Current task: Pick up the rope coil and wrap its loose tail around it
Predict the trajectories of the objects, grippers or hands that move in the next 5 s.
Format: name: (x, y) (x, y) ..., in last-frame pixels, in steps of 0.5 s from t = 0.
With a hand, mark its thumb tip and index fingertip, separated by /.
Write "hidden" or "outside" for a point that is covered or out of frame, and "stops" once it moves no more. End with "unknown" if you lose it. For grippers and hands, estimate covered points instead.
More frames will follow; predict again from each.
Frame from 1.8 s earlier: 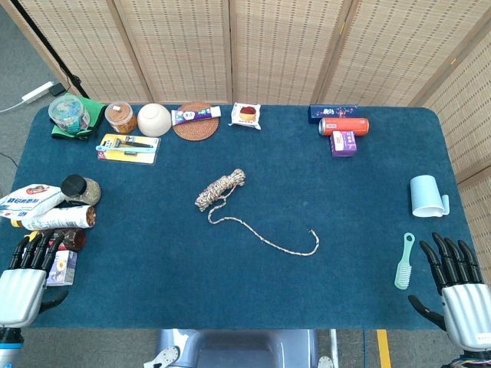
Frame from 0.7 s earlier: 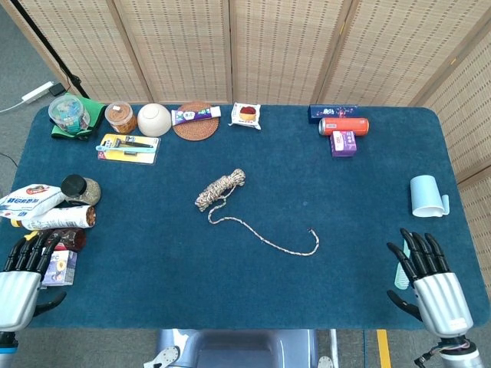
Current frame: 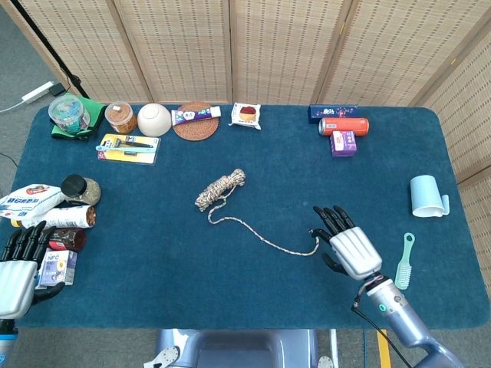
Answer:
left robot hand: (64, 284)/(55, 227) (62, 282)/(53, 224) (61, 281)/(51, 223) (62, 281)/(52, 223) (62, 281)/(52, 223) (62, 280)/(51, 223) (62, 280)/(51, 223) (63, 278)/(52, 222) (77, 260)/(72, 204) (107, 232)/(110, 177) (159, 211)/(170, 159)
right robot hand: (323, 255)/(311, 232) (313, 253)/(304, 236) (310, 253)/(303, 239) (312, 254)/(307, 242) (311, 255)/(306, 245) (309, 256)/(304, 246) (308, 256)/(304, 246) (307, 256)/(303, 246) (311, 248)/(308, 240) (320, 236)/(318, 229) (332, 223)/(330, 216)

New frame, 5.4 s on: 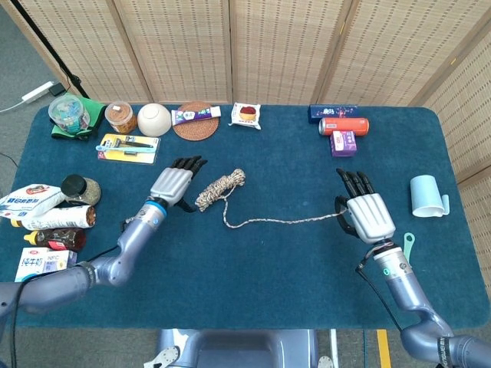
speckled rope coil: (221, 189) (221, 188) (220, 186) (220, 185) (220, 185) (220, 187) (221, 191) (225, 197) (232, 205) (234, 210) (234, 213)
left robot hand: (196, 209)/(207, 161) (212, 209)/(222, 162) (213, 206)/(221, 160) (210, 202)/(217, 157) (210, 200)/(216, 167) (209, 198)/(216, 170) (209, 199)/(217, 172) (213, 204)/(222, 177) (219, 212)/(230, 186) (222, 215)/(233, 190) (221, 217)/(233, 193)
right robot hand: (339, 218)/(338, 211) (343, 218)/(341, 210) (346, 217)/(345, 210) (348, 216)/(346, 209) (348, 216)/(347, 209) (346, 217)/(345, 210) (328, 215)/(327, 208) (296, 204)/(294, 196) (271, 177)/(270, 169) (264, 149)/(264, 142) (260, 128)/(261, 122)

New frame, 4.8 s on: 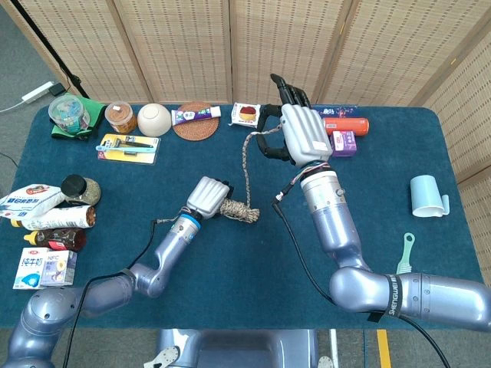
speckled rope coil: (232, 209) (236, 219) (237, 223) (239, 216) (244, 197) (251, 179) (250, 170) (251, 167) (252, 177) (258, 187) (256, 198)
left robot hand: (220, 213)/(232, 189) (223, 223)/(236, 199) (223, 227)/(236, 204) (226, 223)/(236, 199) (235, 206)/(239, 183) (241, 190)/(243, 167) (241, 181)/(242, 159) (241, 179)/(242, 157) (241, 187)/(245, 165) (246, 196)/(252, 172) (241, 203)/(251, 181)
right robot hand: (259, 136)/(259, 130) (262, 117)/(262, 110) (281, 127)/(282, 121) (299, 147)/(299, 142) (305, 171)/(306, 165) (302, 196)/(301, 190) (298, 221)/(297, 215) (285, 244)/(283, 237) (255, 247)/(252, 241) (226, 236)/(223, 229) (233, 197)/(231, 190)

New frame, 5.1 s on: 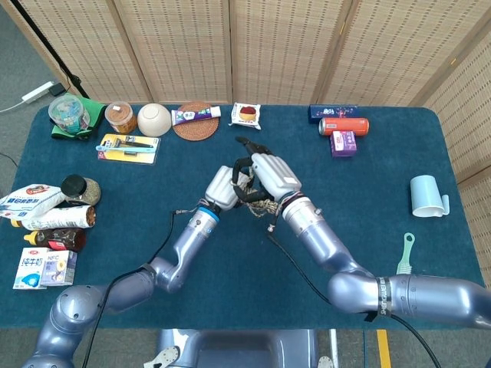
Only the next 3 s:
speckled rope coil: (255, 200) (251, 201) (254, 206) (260, 202) (266, 195) (265, 196) (260, 194)
left robot hand: (239, 205)/(251, 182) (234, 207)/(246, 186) (238, 211)/(249, 190) (244, 209)/(253, 187) (250, 204)/(257, 181) (250, 205)/(256, 182) (245, 204)/(251, 181)
right robot hand: (236, 188)/(235, 181) (265, 162)/(265, 156) (286, 158)/(288, 152) (292, 178)/(294, 172) (285, 204)/(285, 195) (281, 221)/(282, 208) (287, 219)/(284, 185)

